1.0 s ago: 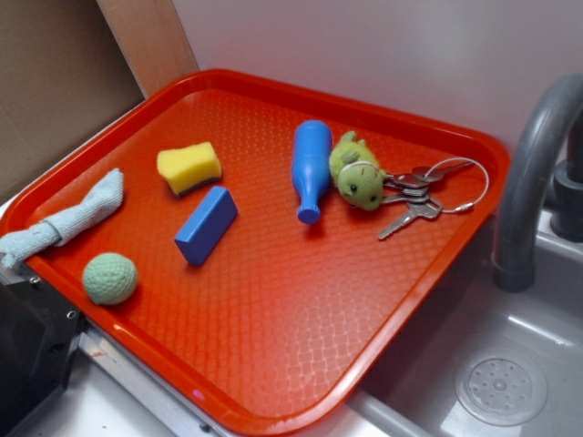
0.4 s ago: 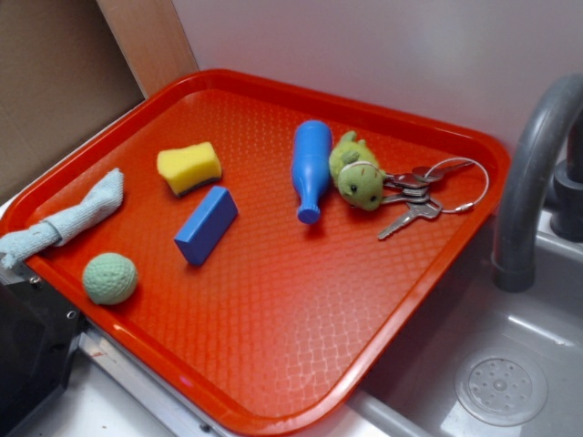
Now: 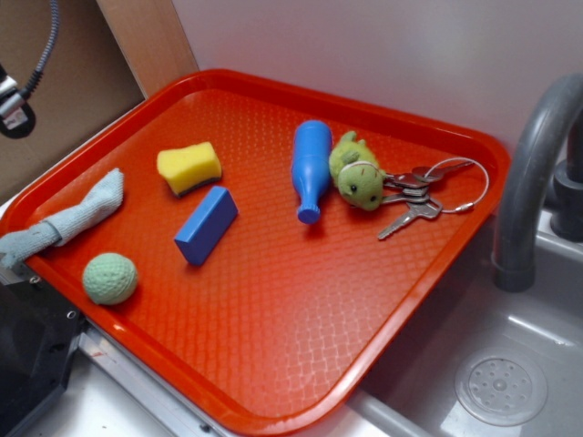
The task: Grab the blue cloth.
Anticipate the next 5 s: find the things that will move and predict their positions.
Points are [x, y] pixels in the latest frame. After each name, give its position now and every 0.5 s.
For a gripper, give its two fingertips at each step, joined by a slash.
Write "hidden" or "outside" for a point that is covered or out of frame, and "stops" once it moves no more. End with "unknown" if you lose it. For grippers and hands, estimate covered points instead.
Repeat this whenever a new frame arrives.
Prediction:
robot's right gripper: outside/[26, 124] outside/[30, 122] [9, 126]/[41, 147] [44, 188]/[76, 217] [52, 191]/[69, 207] [52, 192]/[61, 201] [33, 188]/[49, 204] [43, 201]/[72, 236] [63, 217]/[93, 253] [73, 214]/[101, 247] [78, 218]/[96, 237]

